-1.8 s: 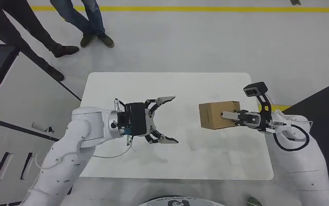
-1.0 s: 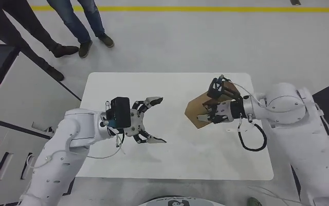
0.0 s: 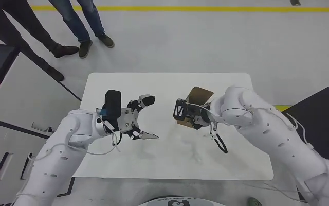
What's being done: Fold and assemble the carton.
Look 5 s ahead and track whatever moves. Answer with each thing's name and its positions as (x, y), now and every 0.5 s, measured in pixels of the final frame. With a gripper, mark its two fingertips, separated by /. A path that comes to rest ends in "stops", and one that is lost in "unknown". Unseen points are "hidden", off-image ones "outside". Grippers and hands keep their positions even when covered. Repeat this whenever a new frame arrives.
brown cardboard carton: (194, 108) (189, 110) (184, 112) (180, 114) (178, 115) stops
robot's left gripper: (153, 95)/(158, 139) (153, 95)/(158, 139) (153, 95)/(158, 139) (153, 95)/(158, 139) (153, 95)/(158, 139) (153, 95)/(158, 139) (153, 95)/(158, 139) (153, 95)/(158, 139) (156, 97)/(161, 139) (160, 103)/(165, 128) (174, 119)/(174, 120)
robot's right gripper: (188, 122)/(188, 121) (185, 123)/(185, 123) (183, 122)/(183, 122) (178, 123)/(178, 123) (177, 124)/(177, 124) (177, 129)/(176, 120) (176, 134)/(177, 107) (181, 133)/(187, 103) (186, 131)/(190, 104) (186, 124)/(188, 111) (192, 112)/(192, 112)

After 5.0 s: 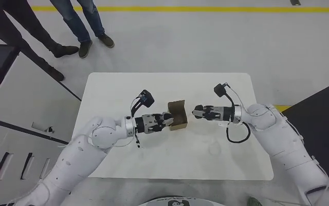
robot's left gripper: (174, 119)/(174, 120) (171, 113)/(171, 113) (171, 114)/(171, 114) (173, 114)/(173, 114) (175, 114)/(175, 114) (178, 114)/(178, 114) stops
robot's right gripper: (192, 112)/(192, 112) (189, 111)/(189, 111) (186, 113)/(186, 113) (184, 112)/(184, 112) (181, 113)/(182, 113) stops

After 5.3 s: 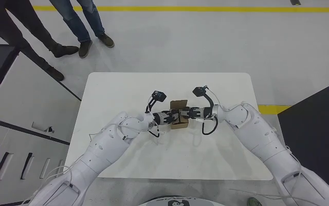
robot's left gripper: (178, 115)/(179, 115) (173, 111)/(182, 115) (168, 112)/(185, 124) (169, 115)/(183, 126) (170, 127)/(182, 137) (176, 129)/(187, 138) (172, 122)/(183, 130) (167, 115)/(179, 121) (165, 111)/(177, 116) (162, 113)/(174, 118) (164, 111)/(176, 116)
robot's right gripper: (181, 113)/(181, 113) (185, 111)/(190, 109) (197, 109)/(198, 106) (203, 98)/(198, 100) (198, 94)/(194, 97) (190, 90)/(188, 94) (187, 92)/(186, 97) (189, 95)/(186, 101) (189, 99)/(186, 105) (194, 95)/(190, 101) (189, 100)/(186, 106)

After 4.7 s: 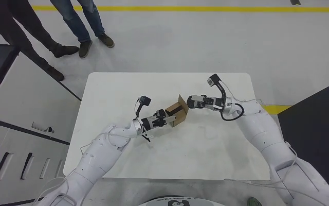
robot's left gripper: (164, 114)/(176, 118) (165, 111)/(176, 115) (165, 111)/(176, 115) (169, 111)/(173, 112) (166, 112)/(166, 112) stops
robot's right gripper: (191, 97)/(187, 103) (189, 101)/(186, 107) (189, 100)/(186, 107) (189, 100)/(186, 107) (189, 100)/(186, 107) (187, 99)/(188, 105) (183, 99)/(189, 101) (180, 100)/(192, 100) (187, 100)/(196, 101) (183, 102)/(188, 101) (180, 103)/(185, 103)

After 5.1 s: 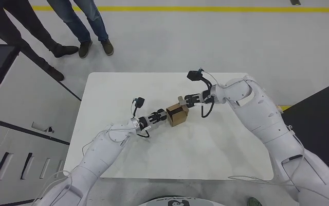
robot's right gripper: (180, 104)/(186, 103) (181, 101)/(187, 100) (184, 103)/(189, 102) (183, 104)/(186, 102) (181, 106)/(186, 103) (181, 107)/(183, 105) (180, 108)/(182, 106) (178, 109)/(181, 107) (176, 110)/(181, 106) (177, 112)/(183, 106) (179, 112)/(182, 110)

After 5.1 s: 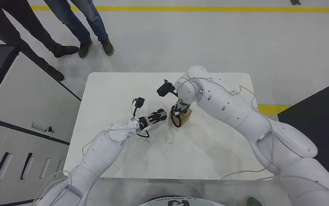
robot's right gripper: (179, 112)/(182, 110) (180, 112)/(181, 112) (180, 113)/(180, 113) (179, 114)/(180, 114) (178, 115)/(180, 114) (177, 113)/(178, 112) (178, 115)/(178, 115) (176, 113)/(176, 113) (170, 105)/(182, 101) (176, 105)/(187, 101) (203, 103)/(200, 104)

